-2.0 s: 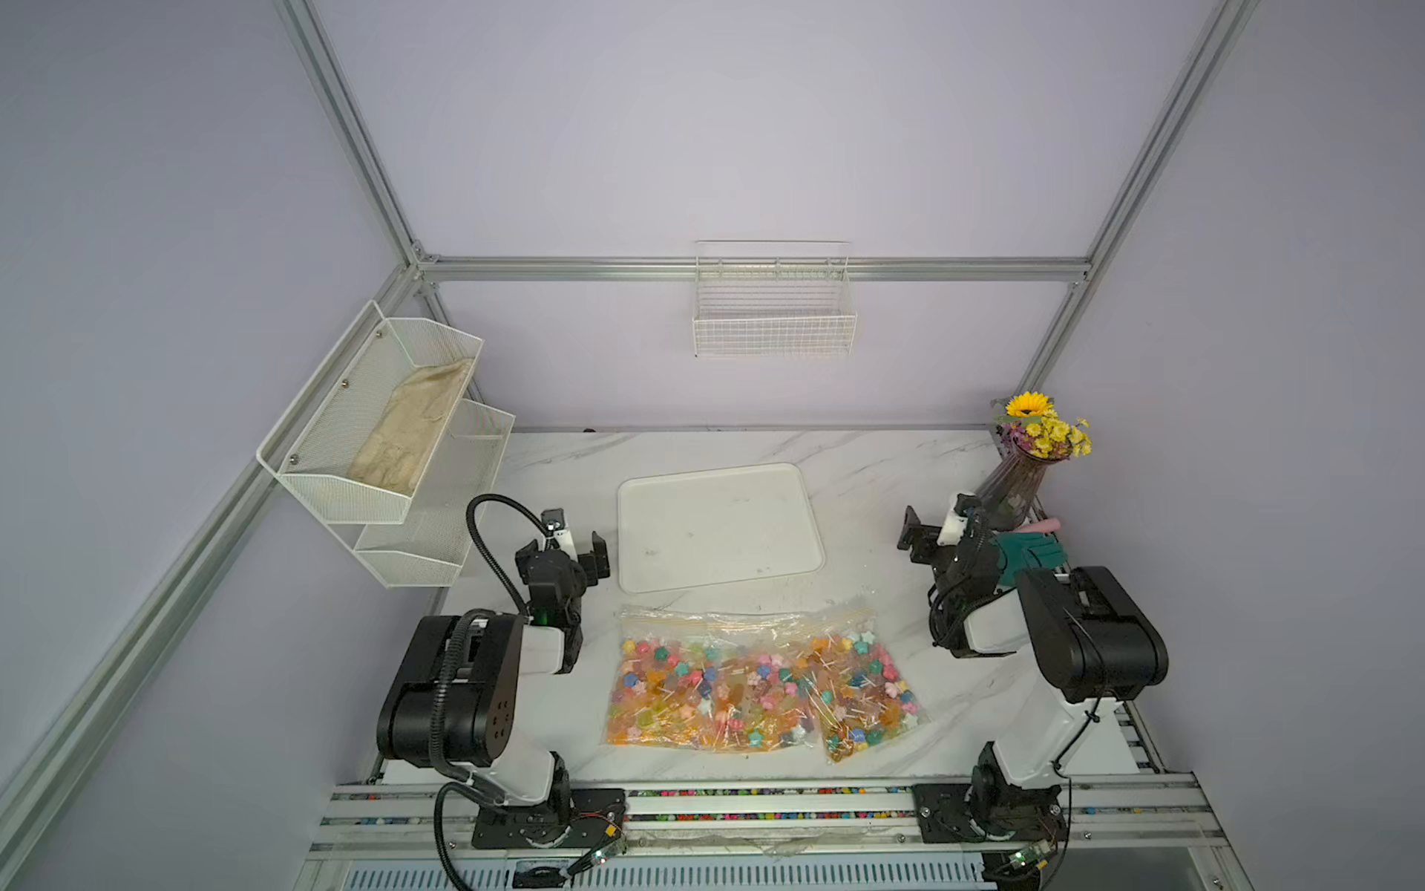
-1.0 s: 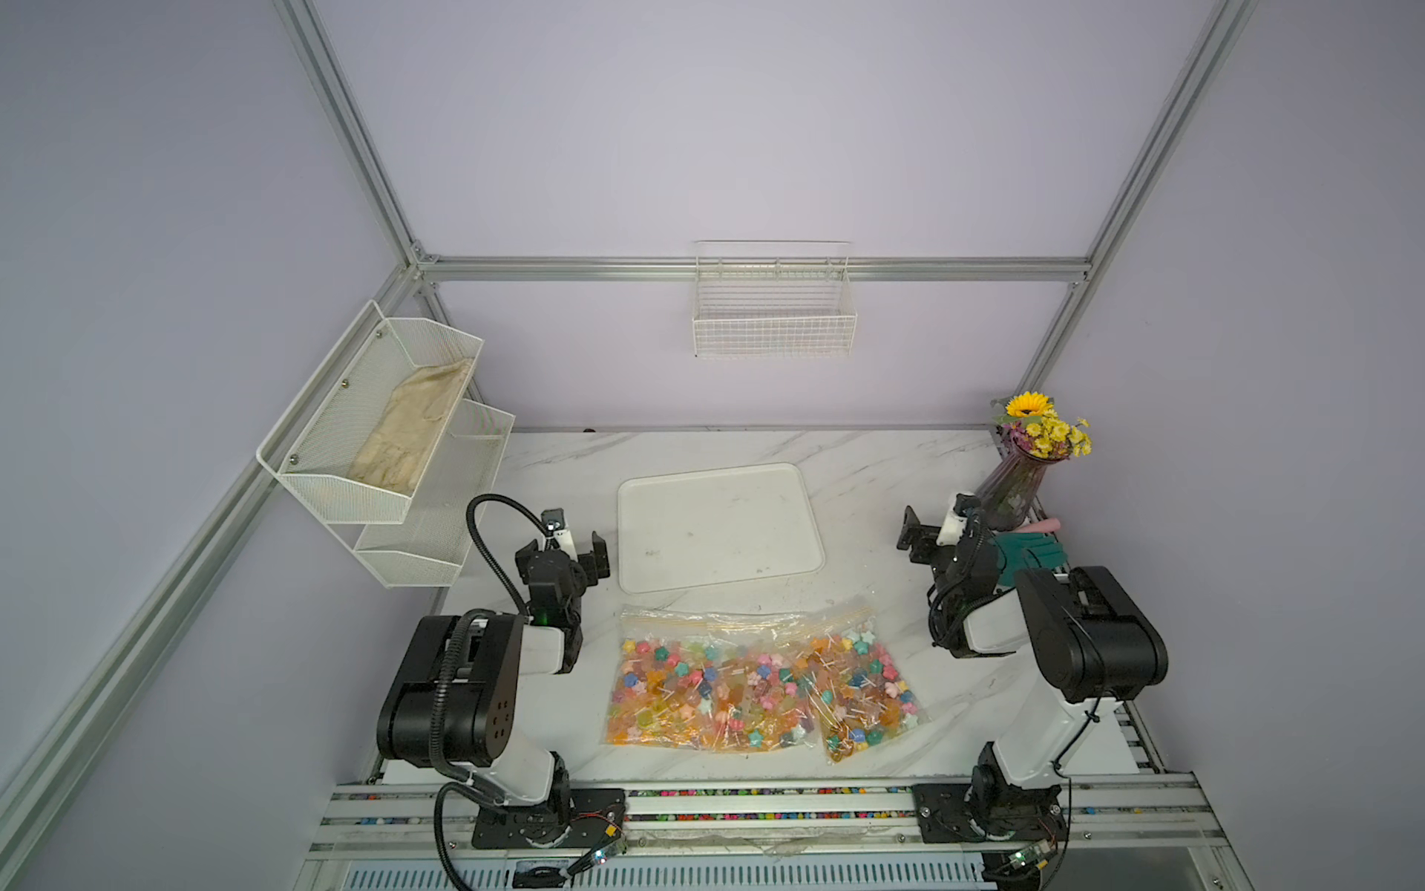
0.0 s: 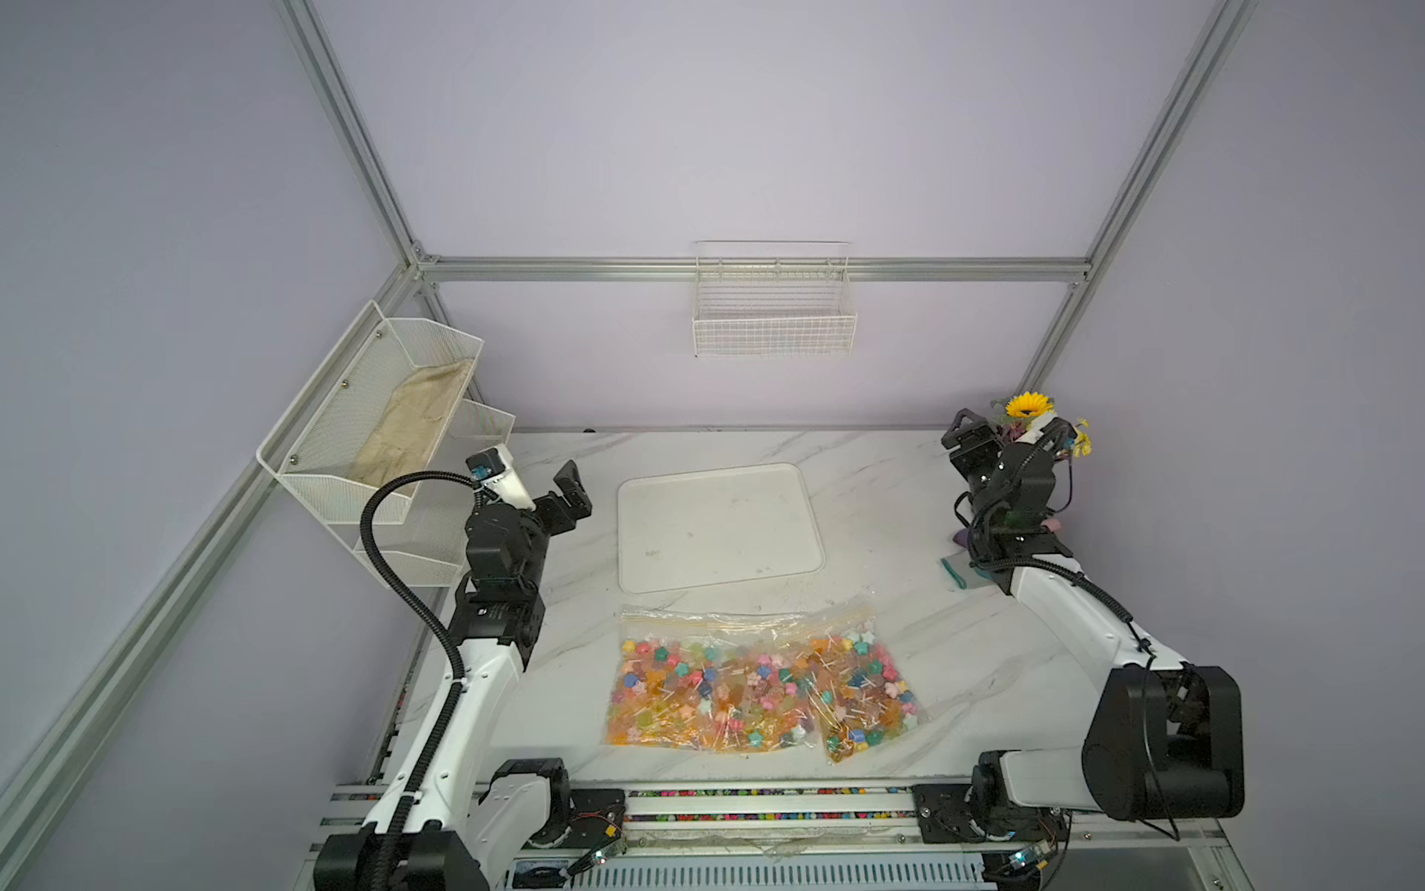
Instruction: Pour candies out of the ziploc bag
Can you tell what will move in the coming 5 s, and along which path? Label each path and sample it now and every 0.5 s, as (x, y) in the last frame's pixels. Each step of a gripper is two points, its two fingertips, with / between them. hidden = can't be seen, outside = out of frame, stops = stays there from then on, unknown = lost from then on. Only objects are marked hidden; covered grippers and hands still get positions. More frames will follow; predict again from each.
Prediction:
ziploc bag of colorful candies: (853, 679) (853, 679) (853, 679) (853, 679) (853, 679) (853, 679) (853, 679) (850, 673) (838, 643) (812, 631) (810, 630)
robot's left gripper: (517, 482)/(574, 464) (678, 525)/(721, 554) (715, 555)/(750, 605) (716, 557)/(750, 608) (717, 559)/(750, 611) (718, 561)/(751, 613) (719, 564)/(752, 615) (721, 569)/(753, 620) (706, 568)/(744, 612) (668, 558)/(717, 586) (655, 559)/(708, 581)
robot's right gripper: (959, 412)/(986, 444) (836, 485)/(862, 514) (819, 583)/(847, 613) (820, 617)/(844, 639) (817, 619)/(842, 641) (821, 603)/(845, 627) (828, 614)/(842, 627) (833, 618)/(833, 618) (812, 582)/(812, 582) (759, 597)/(759, 597) (749, 597)/(759, 596)

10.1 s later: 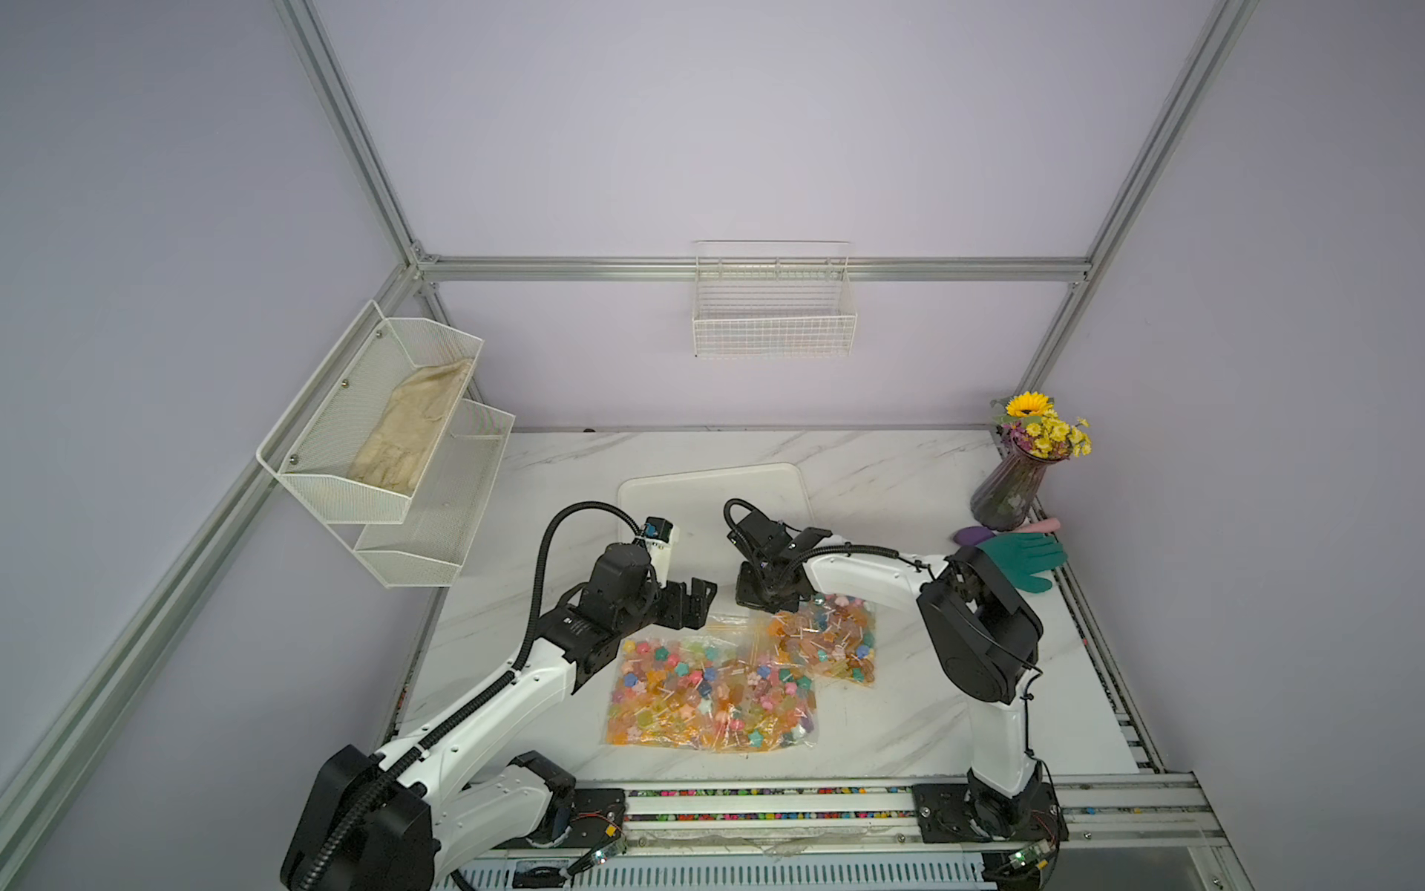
robot's left gripper: (667, 578)/(715, 588) (674, 582)/(719, 593) (688, 592)/(729, 602) (725, 589)/(758, 594) (745, 604)/(773, 606) (754, 609)/(770, 610) (757, 609)/(770, 610) (742, 574)/(782, 576) (645, 565)/(690, 555) (602, 573)/(650, 558) (602, 579)/(652, 566)
robot's right gripper: (752, 600)/(754, 600) (755, 595)/(755, 595) (761, 592)/(770, 595) (804, 562)/(833, 578) (826, 549)/(855, 567) (825, 547)/(854, 563) (823, 550)/(851, 566) (816, 556)/(847, 570) (756, 589)/(791, 598) (734, 614)/(765, 618) (748, 618)/(768, 620)

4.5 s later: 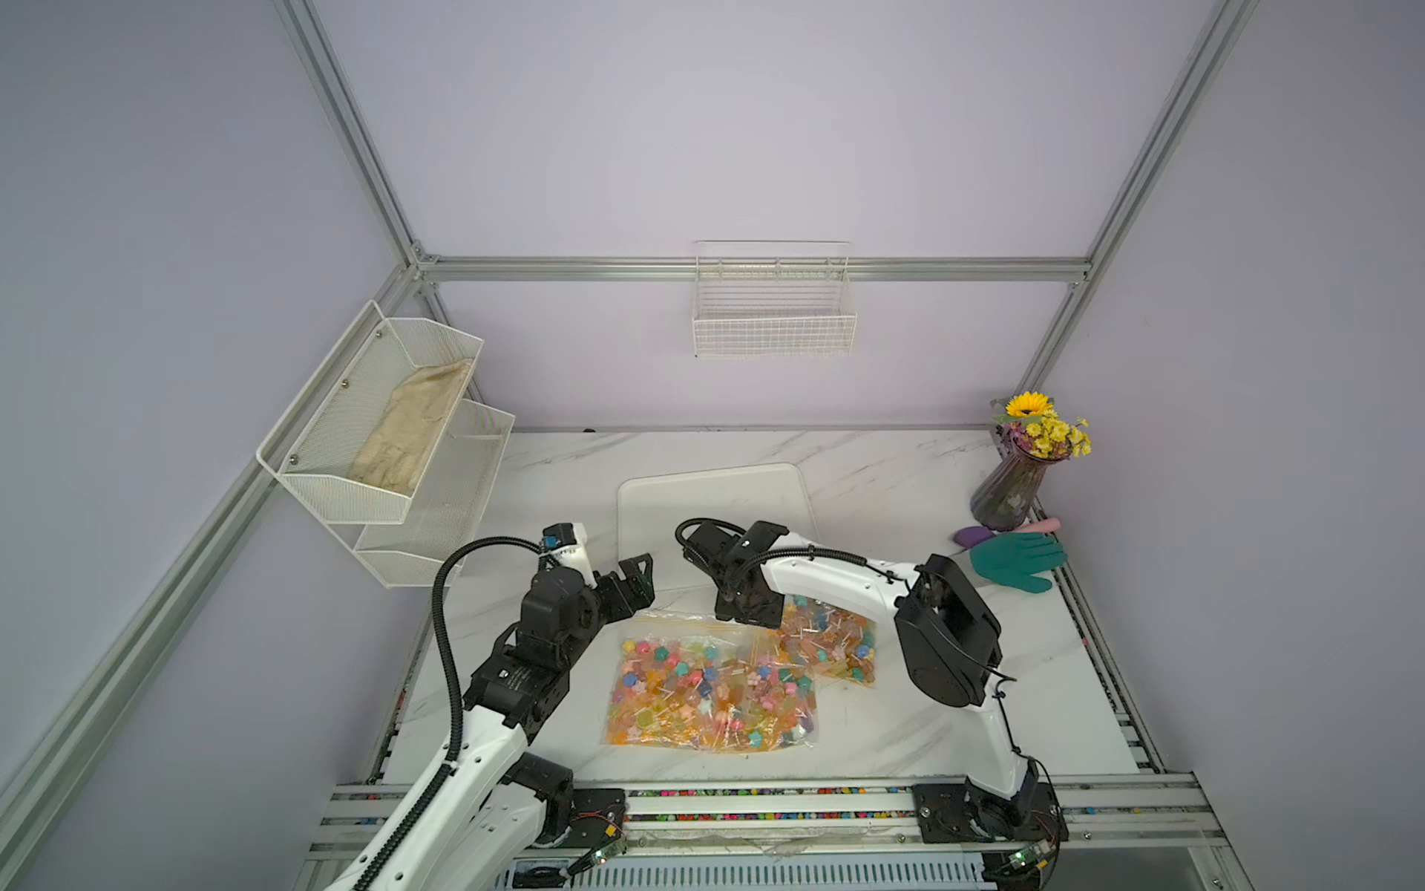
robot's left gripper: (602, 573)/(650, 558) (602, 579)/(652, 566) (602, 578)/(652, 565) (604, 578)/(654, 565) (606, 579)/(656, 567) (607, 580)/(657, 567) (607, 580)/(658, 568) (609, 579)/(659, 567) (616, 581)/(666, 570) (648, 604)/(690, 598) (694, 619)/(723, 615)

